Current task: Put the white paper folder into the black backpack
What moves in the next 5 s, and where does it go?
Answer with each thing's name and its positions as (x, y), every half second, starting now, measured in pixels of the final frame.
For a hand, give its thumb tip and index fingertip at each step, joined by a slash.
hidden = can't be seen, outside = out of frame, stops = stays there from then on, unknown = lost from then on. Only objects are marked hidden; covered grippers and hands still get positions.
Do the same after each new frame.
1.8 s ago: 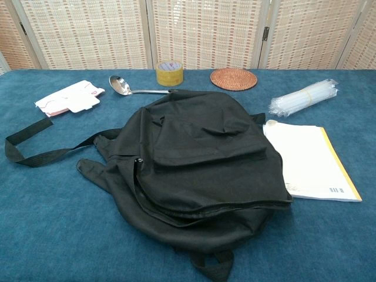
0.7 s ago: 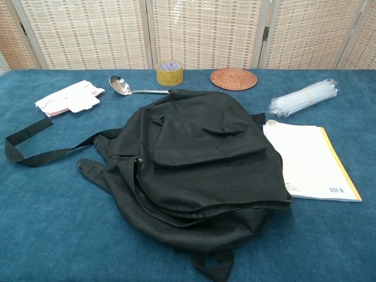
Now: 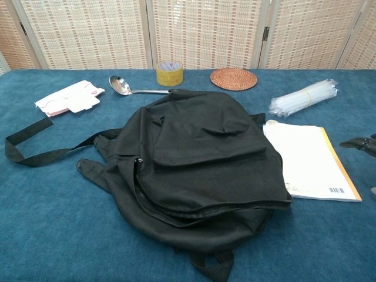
white paper folder with yellow edge: (307, 161) (306, 160) (304, 159) (297, 154) (283, 145) (278, 138) (279, 137) (280, 137) (289, 129) (315, 91) (336, 21)
black backpack: (196, 170) (196, 170) (196, 170) (195, 170) (190, 166) (187, 164) stops
left robot hand: outside outside outside outside outside outside outside outside outside (0, 126)/(26, 70) (55, 162)/(104, 101)
right robot hand: (371, 190)/(340, 145) (361, 190)/(328, 148) (352, 189)/(317, 150) (342, 184)/(310, 144) (316, 169)/(287, 137) (303, 160)/(276, 131) (303, 159)/(286, 139) (305, 161)/(302, 152) (316, 147)/(317, 139) (349, 102)/(357, 93) outside

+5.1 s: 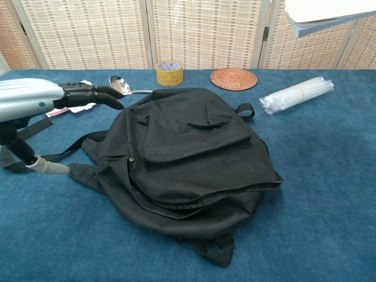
white paper folder with yellow edge: (340, 7) (342, 13) (346, 17) (345, 21) (341, 16) (320, 7) (281, 56) (238, 145) (200, 166) (173, 156) (166, 148)
black backpack: (187, 163) (187, 163) (187, 163) (187, 163) (186, 163) (186, 156) (186, 144) (186, 142) (182, 140) (177, 139) (177, 139)
left robot hand: (69, 170)/(123, 108) (153, 207)/(213, 151) (171, 209)/(214, 164) (175, 192)/(192, 170) (170, 163)/(174, 150) (154, 110)/(160, 98) (146, 81)/(149, 71) (147, 75)/(148, 66) (142, 73)/(143, 63) (139, 72)/(139, 62) (139, 69)/(140, 60)
right robot hand: outside outside outside outside outside outside outside (297, 150)/(308, 137) (238, 177)/(240, 165) (205, 169)/(206, 159) (200, 159)/(199, 150)

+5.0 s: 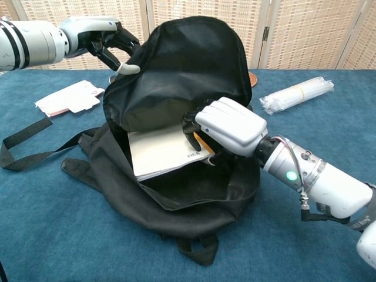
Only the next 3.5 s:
white paper folder with yellow edge: (166, 148) (170, 148) (172, 150) (173, 154) (175, 156) hidden hidden hidden
black backpack: (177, 139) (176, 138) (176, 139) (176, 141) (176, 150) (178, 162) stops
left robot hand: (139, 69)/(140, 60) (137, 70)/(138, 60) (136, 72)/(137, 62) (138, 76)/(139, 66) (139, 85)/(145, 73) (127, 92)/(145, 70) (83, 79)/(98, 49) outside
right robot hand: (200, 159)/(199, 150) (203, 154)/(192, 122) (207, 153)/(184, 99) (217, 151)/(185, 89) (250, 147)/(214, 81) (315, 137)/(273, 73) (370, 105)/(335, 55) outside

